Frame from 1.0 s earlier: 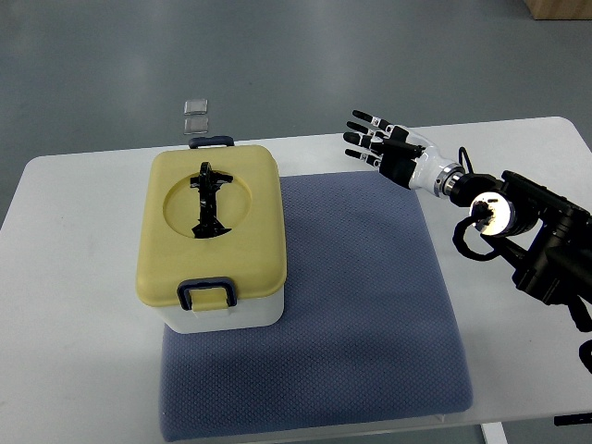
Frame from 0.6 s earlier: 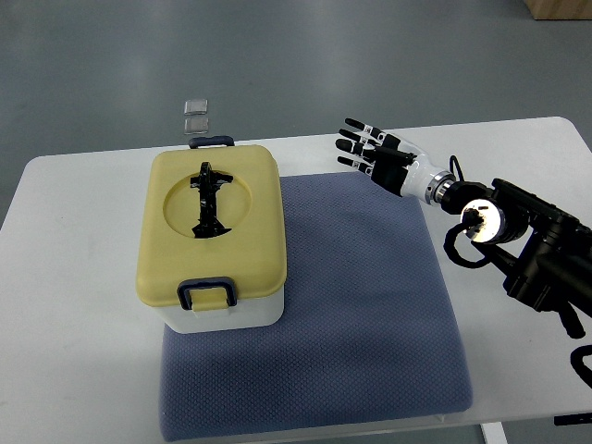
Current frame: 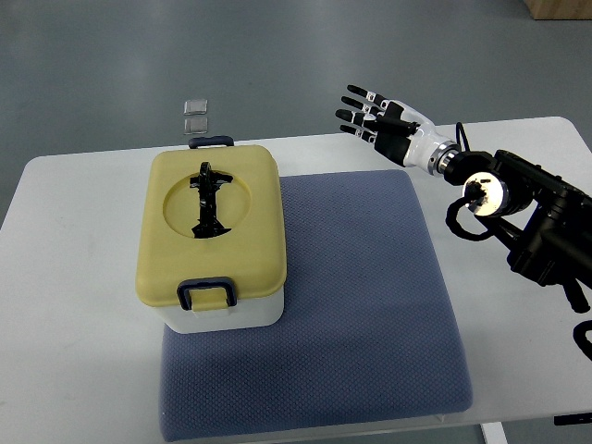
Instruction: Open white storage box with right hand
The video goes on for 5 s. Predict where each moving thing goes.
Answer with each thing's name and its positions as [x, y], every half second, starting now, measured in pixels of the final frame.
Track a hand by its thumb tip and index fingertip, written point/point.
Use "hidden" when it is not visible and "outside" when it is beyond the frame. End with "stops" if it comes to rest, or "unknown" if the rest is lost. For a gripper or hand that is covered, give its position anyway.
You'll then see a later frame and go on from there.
yellow box lid with black handle: [212, 224] [212, 224] [212, 224] [212, 224] [212, 224] [212, 224] [212, 224] [212, 224] [215, 224] [200, 202] [258, 146]
white and black robot hand: [364, 124]/[348, 88] [311, 78]/[308, 8] [246, 126]/[183, 45] [237, 160]/[159, 115] [228, 195]/[135, 184] [235, 201]/[144, 196] [232, 201]/[168, 199] [222, 199]/[189, 203] [222, 193]/[199, 200] [208, 153]/[182, 159] [271, 99]/[246, 101]

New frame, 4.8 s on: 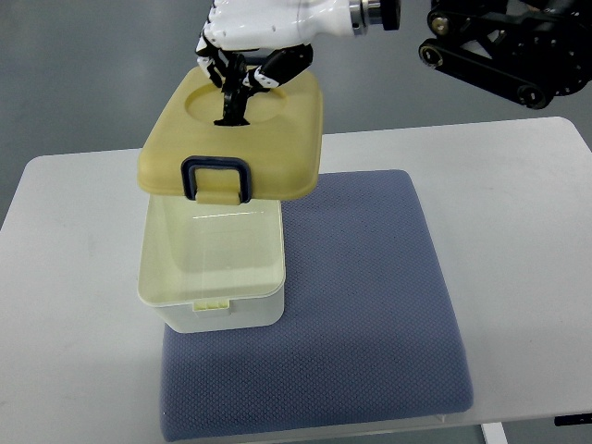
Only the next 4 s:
yellow box lid with black handle: [234, 133] [294, 166] [354, 199] [373, 222] [371, 236] [369, 250] [368, 255] stops
white and black robot hand: [246, 83]/[221, 86] [308, 123]/[285, 123] [371, 164]/[350, 160] [400, 191]/[375, 182] [409, 193]/[369, 165] [418, 194]/[363, 148] [407, 147]/[375, 77] [410, 108]/[393, 48] [428, 98]/[404, 67]

